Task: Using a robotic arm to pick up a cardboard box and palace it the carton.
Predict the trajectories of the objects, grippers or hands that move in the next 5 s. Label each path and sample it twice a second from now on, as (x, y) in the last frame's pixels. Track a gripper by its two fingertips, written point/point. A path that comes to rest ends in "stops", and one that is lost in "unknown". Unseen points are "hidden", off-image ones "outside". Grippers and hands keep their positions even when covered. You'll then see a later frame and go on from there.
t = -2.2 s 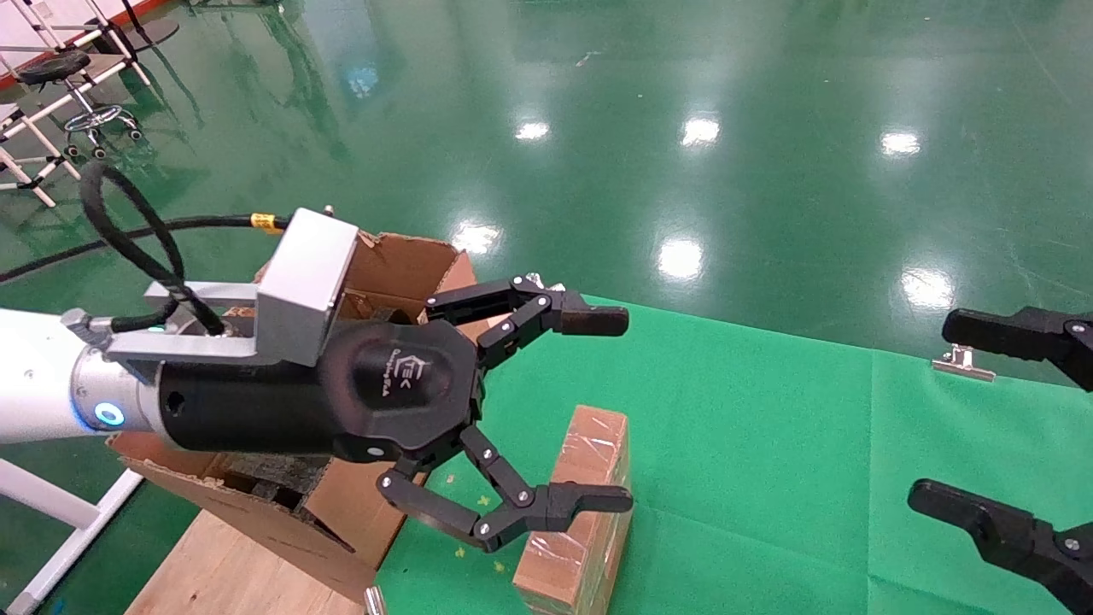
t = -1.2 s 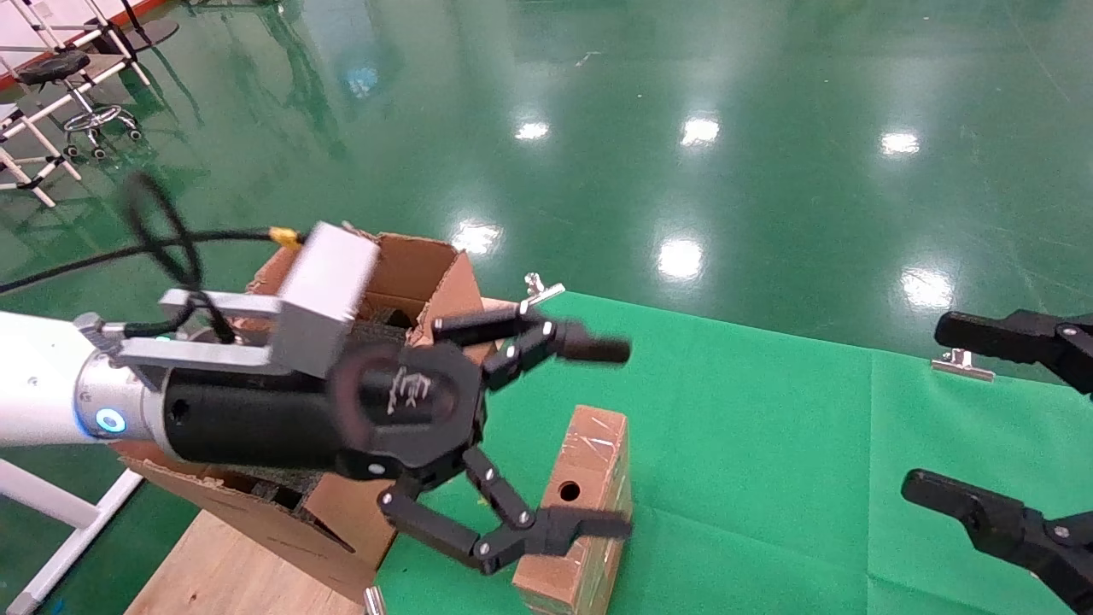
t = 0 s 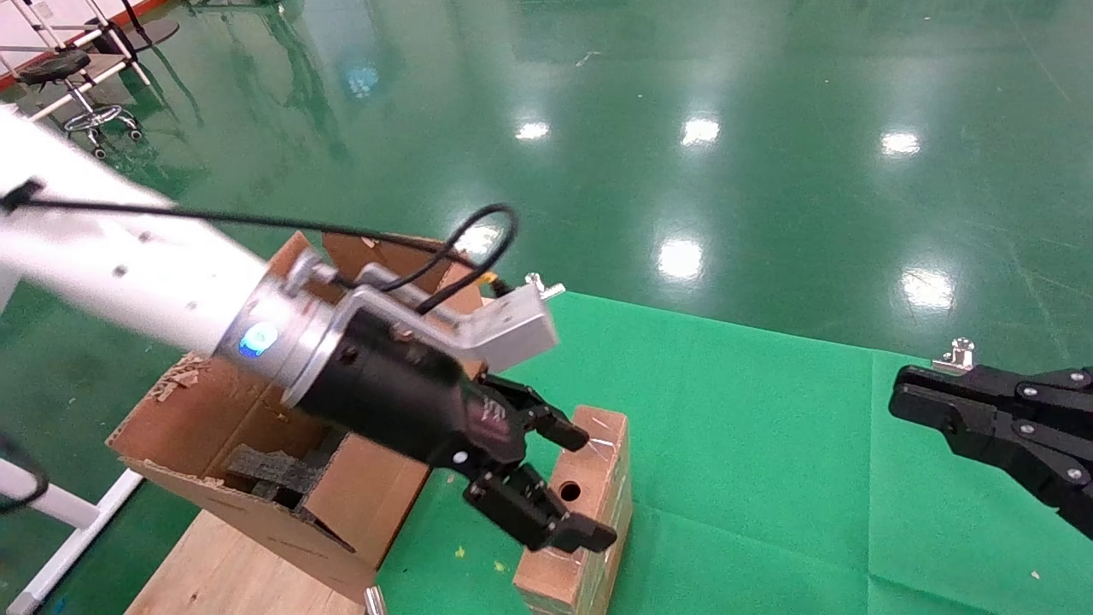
small taped cardboard box: (579, 521) (579, 521) (579, 521) (576, 520) (580, 520) (585, 524) (591, 540) (525, 440) (412, 259) (299, 179) (233, 245)
robot's left gripper: (605, 551)/(593, 460) (600, 524)/(571, 450) (603, 546)/(568, 476) (607, 561)/(573, 489) (617, 570)/(582, 496) (618, 567)/(587, 502) (614, 556)/(596, 517) (594, 425)/(584, 413) (454, 170)/(445, 164) (298, 155)/(287, 151) (234, 227)/(223, 223)
robot's right gripper: (1072, 453)/(1078, 425) (1073, 443)/(1074, 434) (1073, 443)/(1074, 434) (1073, 443)/(1074, 434) (1073, 442)/(1074, 434) (1072, 456)/(1080, 422) (1085, 498)/outside outside outside stops

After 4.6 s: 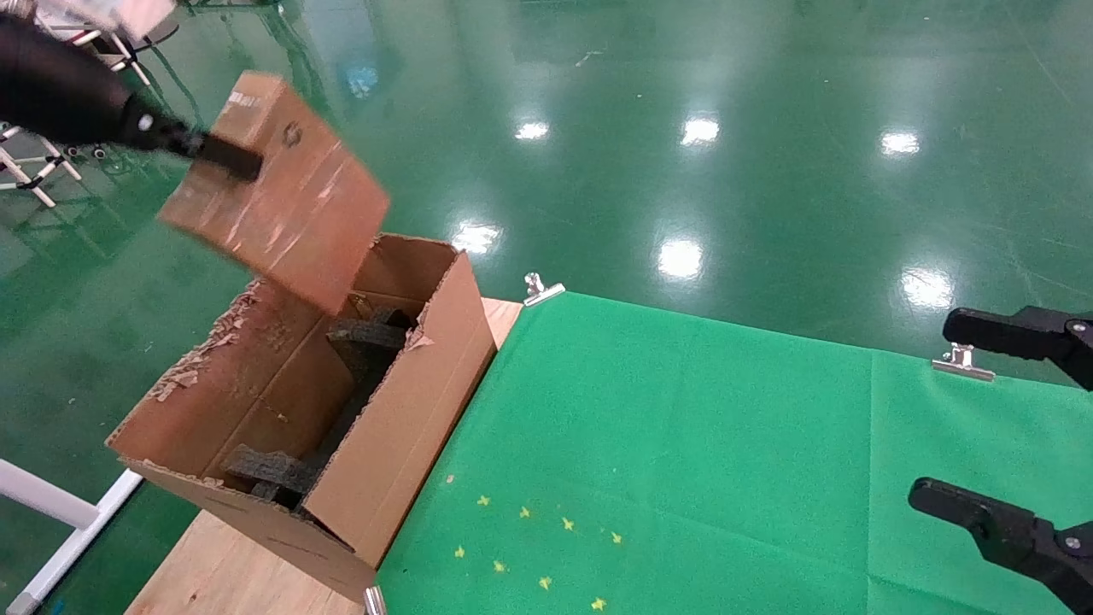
small taped cardboard box: (277, 193) (222, 258) (248, 295) (249, 341) (254, 369) (266, 386) (277, 398) (285, 403) (285, 402) (299, 407) (328, 432)
robot's left gripper: (280, 171)/(269, 167) (228, 235)/(217, 231) (241, 271)/(231, 267) (240, 316)/(230, 313) (245, 343)/(235, 340) (255, 365)/(245, 362) (270, 387)/(261, 384) (282, 399)/(274, 397) (284, 400)/(272, 396) (288, 388)/(261, 381) (320, 315)/(276, 311)

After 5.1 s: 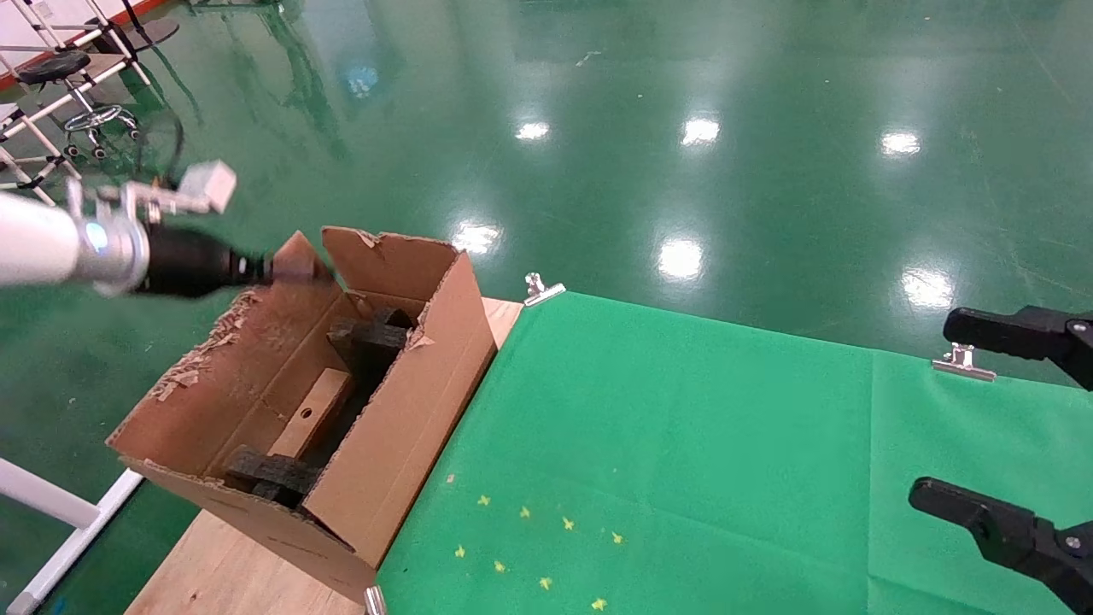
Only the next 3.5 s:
robot's left gripper: (333, 288)/(289, 285) (417, 175)/(378, 190) (451, 174)/(415, 188) (520, 215)/(488, 206) (573, 272)/(548, 230) (608, 363)/(594, 272) (623, 491)/(623, 340) (622, 499)/(624, 344)

